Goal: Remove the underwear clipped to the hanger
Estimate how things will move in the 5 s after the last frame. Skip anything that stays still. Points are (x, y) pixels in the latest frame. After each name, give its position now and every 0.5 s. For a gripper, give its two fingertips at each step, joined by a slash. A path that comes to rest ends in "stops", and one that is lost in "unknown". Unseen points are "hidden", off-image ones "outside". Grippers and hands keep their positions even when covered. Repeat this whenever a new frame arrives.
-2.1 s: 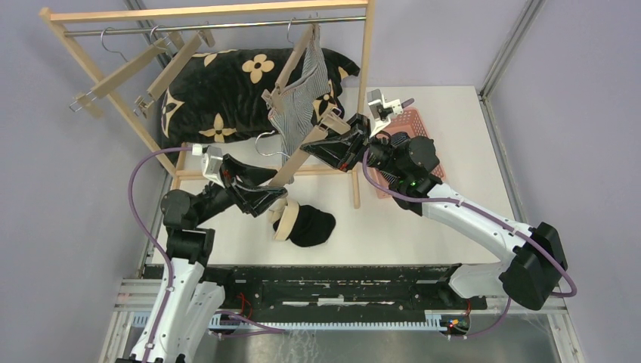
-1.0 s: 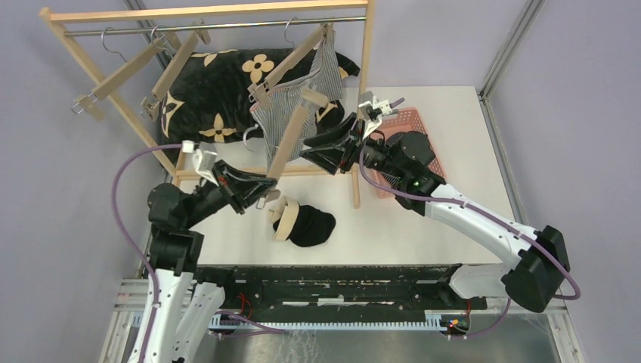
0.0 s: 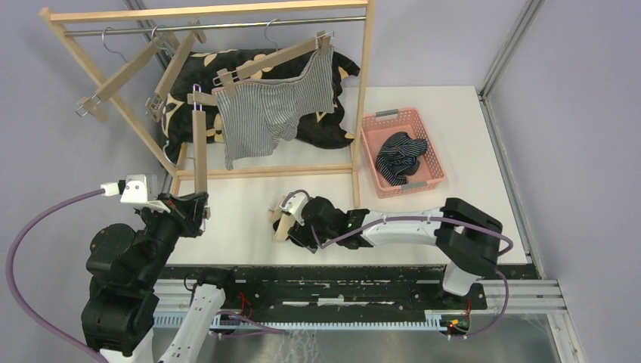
wooden clip hanger: (198, 149) (196, 139) (216, 121) (208, 78) (218, 71) (216, 61) (209, 57) (206, 59) (207, 66) stops
black underwear with beige waistband: (301, 224) (300, 221) (305, 214) (381, 169) (392, 157) (402, 147) (404, 147) (404, 150) (405, 155) (406, 161) (406, 161)
robot's left gripper: (205, 191)/(205, 191) (192, 183)/(192, 183) (215, 147)/(215, 147) (206, 109)/(206, 109) (217, 98)/(217, 98) (213, 80)/(213, 80) (207, 81)/(207, 81) (183, 87)/(207, 89) (178, 88)/(208, 92) (190, 77)/(220, 87) (227, 59)/(250, 67)
robot's right gripper: (303, 240)/(314, 220) (300, 233)/(300, 233) (314, 196)/(314, 196) (390, 135)/(390, 135) (410, 116)/(410, 116) (423, 114)/(423, 114) (420, 118)/(420, 118) (419, 120)/(419, 120) (401, 123)/(418, 121) (391, 127)/(408, 124) (394, 126)/(411, 123)

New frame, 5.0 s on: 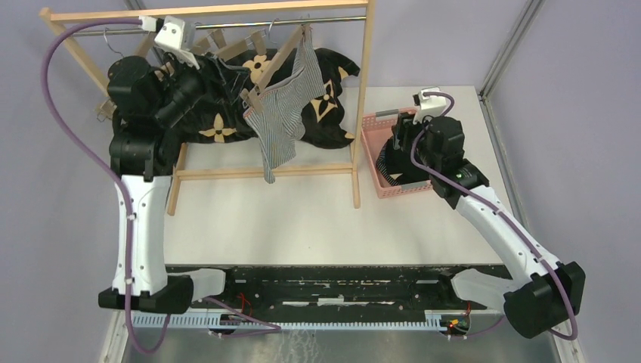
wooden clip hanger: (278, 60) (279, 61) (277, 60) (271, 58) (269, 59) (272, 58) (272, 58) (269, 56) (265, 57) (270, 77) (283, 129)
grey striped underwear: (283, 107) (285, 107) (284, 104) (276, 100) (276, 111) (279, 99) (282, 103) (282, 98) (282, 98) (282, 119) (296, 168)
robot's left gripper: (225, 60)/(248, 69) (237, 49)/(260, 56) (279, 53)/(302, 63) (263, 58)/(287, 68) (228, 43)/(256, 52) (249, 53)/(271, 61) (255, 61)/(271, 67) (254, 63)/(268, 68) (249, 61)/(263, 66) (250, 89)/(263, 94) (267, 153)/(277, 159)
robot's right gripper: (394, 126)/(411, 123) (391, 130)/(409, 126) (391, 131)/(409, 127) (388, 132)/(406, 128) (384, 136)/(401, 131) (383, 136)/(401, 131) (384, 135)/(402, 130) (384, 135)/(402, 130) (383, 136)/(400, 131) (382, 136)/(400, 131) (373, 132)/(390, 126)

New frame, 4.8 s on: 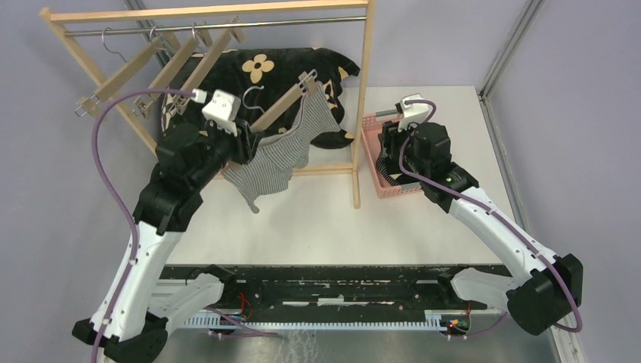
wooden clip hanger: (273, 110) (300, 161) (306, 165) (309, 169) (309, 168) (310, 167) (308, 166) (305, 174) (307, 173) (308, 168) (310, 162)
grey striped underwear: (281, 149) (320, 199) (316, 198) (321, 207) (321, 202) (323, 206) (321, 205) (269, 231) (275, 246) (282, 244) (288, 242)
robot's left gripper: (252, 126)/(264, 131) (281, 170)/(288, 177) (285, 172)/(292, 180) (288, 176)/(294, 185) (291, 174)/(296, 183) (291, 174)/(297, 182) (289, 174)/(295, 183) (291, 172)/(296, 180) (299, 167)/(299, 167) (296, 162)/(296, 162) (296, 157)/(296, 157)
robot's right gripper: (379, 134)/(396, 129) (363, 133)/(381, 121) (357, 144)/(367, 120) (349, 154)/(353, 132) (344, 150)/(344, 131) (343, 152)/(344, 131) (342, 143)/(343, 131) (341, 143)/(344, 125) (343, 147)/(352, 129) (346, 159)/(356, 142) (330, 161)/(335, 142)

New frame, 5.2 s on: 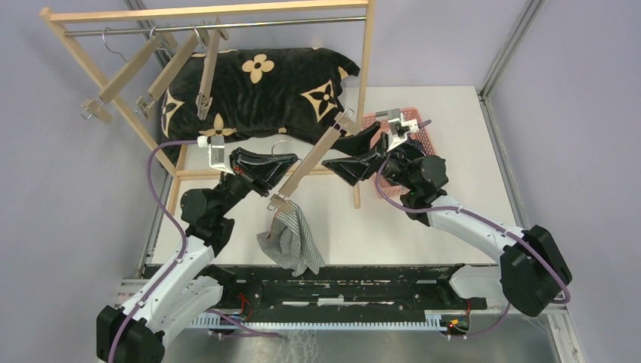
wooden clip hanger: (311, 160) (315, 157) (314, 157) (320, 157) (329, 154) stops
grey striped underwear: (290, 242) (302, 238) (303, 234) (306, 232) (320, 222) (321, 219) (321, 218) (320, 219) (320, 220) (321, 218) (326, 224)
robot's left gripper: (296, 155)/(296, 155) (297, 154)/(297, 154) (299, 152)/(299, 152) (293, 156)/(299, 167) (294, 170)/(301, 179) (301, 182)/(302, 183) (301, 188)/(301, 188) (299, 174)/(305, 202) (305, 185)/(306, 186) (304, 184)/(305, 190) (309, 173)/(314, 195)
robot's right gripper: (324, 160)/(328, 141) (320, 151)/(321, 134) (315, 143)/(315, 142) (321, 145)/(321, 143) (328, 141)/(329, 139) (329, 139)/(330, 137) (331, 136)/(331, 134) (330, 137)/(330, 135) (330, 138)/(330, 136) (330, 137)/(331, 135) (328, 142)/(328, 140)

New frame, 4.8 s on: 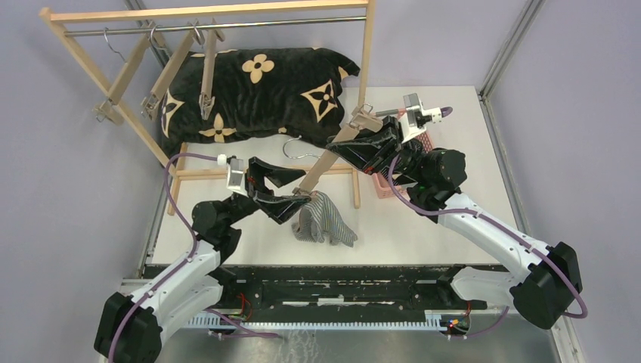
wooden clip hanger: (330, 153) (330, 154) (330, 154) (330, 154) (329, 154) (311, 137) (271, 114) (251, 113) (253, 101) (250, 77) (240, 67)
grey striped underwear: (324, 221) (330, 229) (337, 236) (338, 237) (338, 237) (338, 237) (338, 237) (338, 237) (336, 237) (335, 218) (374, 166)
robot's left gripper: (305, 172)/(310, 196) (316, 189)/(316, 192) (309, 167)/(316, 189) (313, 170)/(318, 184) (318, 182)/(318, 182) (312, 175)/(313, 176) (253, 144)/(254, 145) (248, 164)/(248, 164) (248, 137)/(249, 137) (243, 113)/(244, 113) (233, 102)/(234, 102)
robot's right gripper: (328, 141)/(328, 139) (327, 140)/(328, 138) (326, 143)/(326, 141) (325, 145)/(325, 143) (324, 142)/(325, 139) (325, 144)/(327, 135) (326, 182)/(334, 173) (333, 230)/(344, 218) (328, 237)/(338, 227) (338, 212)/(338, 212) (389, 150)/(389, 150)

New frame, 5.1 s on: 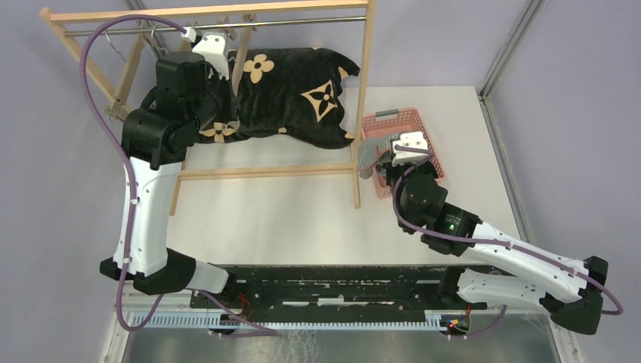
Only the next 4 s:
wooden clip hanger: (238, 66) (235, 61) (229, 55) (234, 54) (230, 63) stops
grey striped underwear: (382, 156) (389, 154) (393, 155) (397, 156) (398, 160) (400, 163) stops
robot's left gripper: (234, 101)/(235, 101) (227, 91)/(228, 91) (233, 86)/(233, 86) (229, 80)/(238, 80) (214, 86)/(238, 87) (184, 96)/(213, 96) (147, 135)/(178, 129) (165, 175)/(192, 168) (179, 197)/(201, 190)
robot's right gripper: (396, 145)/(396, 145) (405, 135)/(405, 135) (404, 134)/(404, 134) (414, 138)/(414, 138) (407, 146)/(407, 146) (395, 145)/(418, 144) (433, 129)/(466, 134) (453, 133)/(486, 142) (449, 134)/(482, 141)

